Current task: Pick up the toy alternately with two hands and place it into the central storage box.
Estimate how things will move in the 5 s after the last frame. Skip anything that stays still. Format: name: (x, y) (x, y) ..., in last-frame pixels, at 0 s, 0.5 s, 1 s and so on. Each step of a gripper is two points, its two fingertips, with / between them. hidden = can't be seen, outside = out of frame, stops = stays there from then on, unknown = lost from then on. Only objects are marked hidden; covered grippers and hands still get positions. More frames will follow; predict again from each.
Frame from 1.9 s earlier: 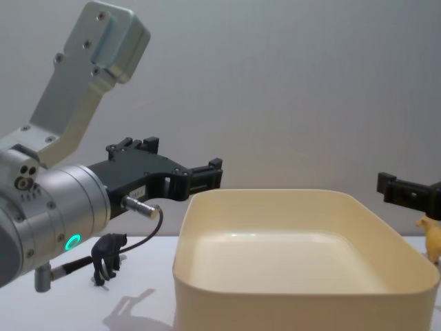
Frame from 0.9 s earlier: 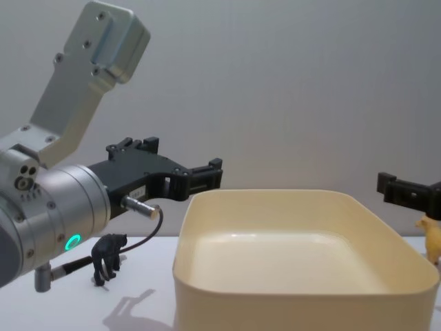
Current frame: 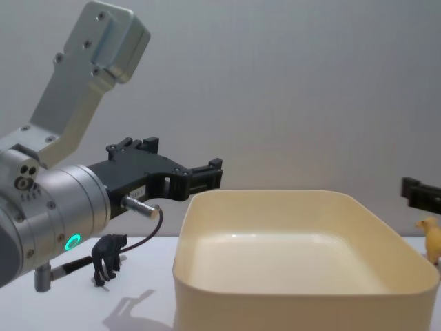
orange toy tiger: hidden hidden hidden hidden hidden hidden hidden hidden hidden (403, 171) (345, 230)
right gripper: (406, 188)/(440, 190) outside outside outside outside outside outside outside outside (396, 167)/(415, 161) (339, 165)/(375, 158)

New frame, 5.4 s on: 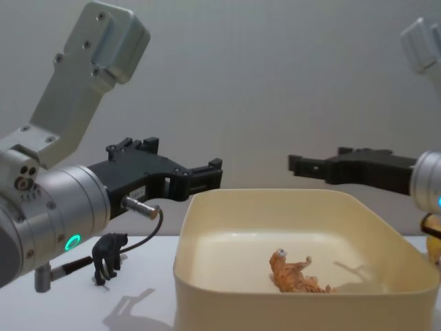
yellow toy sheep: (435, 241) (435, 241) (435, 241) (435, 241) (435, 241) (435, 241) (435, 235) (439, 204) (435, 166) (383, 159) (335, 202)
right gripper: (292, 163)/(342, 155) (369, 163)/(424, 154) (439, 198)/(440, 192) (430, 217)/(440, 211) (421, 236)/(440, 231) (414, 251)/(440, 247) (425, 248)/(438, 244) outside (427, 168)/(440, 164) (376, 169)/(390, 165) (321, 170)/(350, 164)

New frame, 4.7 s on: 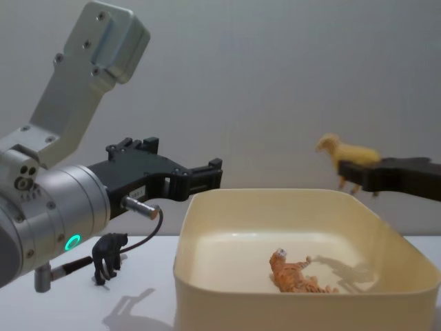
yellow toy sheep: (350, 161) (325, 229) (309, 269) stops
black toy panther: (108, 257) (108, 257) (108, 257) (108, 257) (108, 257) (108, 257) (108, 257) (108, 257) (111, 253) (125, 229) (139, 206)
left gripper: (152, 145)/(216, 170) (152, 144)/(216, 169) (142, 143)/(207, 165) (119, 146)/(186, 160) (104, 170)/(168, 178) (101, 196)/(159, 202) (104, 213)/(147, 218) (107, 231)/(136, 234) (111, 240)/(129, 243) (124, 219)/(140, 222) (137, 198)/(152, 201)
right gripper: (341, 169)/(357, 165) (308, 170)/(345, 164) (287, 171)/(336, 163) (284, 171)/(332, 163) stops

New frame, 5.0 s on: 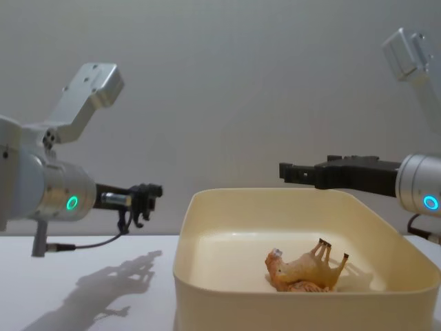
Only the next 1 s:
black toy panther: (139, 206) (182, 220) (226, 234)
left gripper: (137, 198)/(152, 201) (162, 172)/(190, 178) (188, 146)/(228, 154)

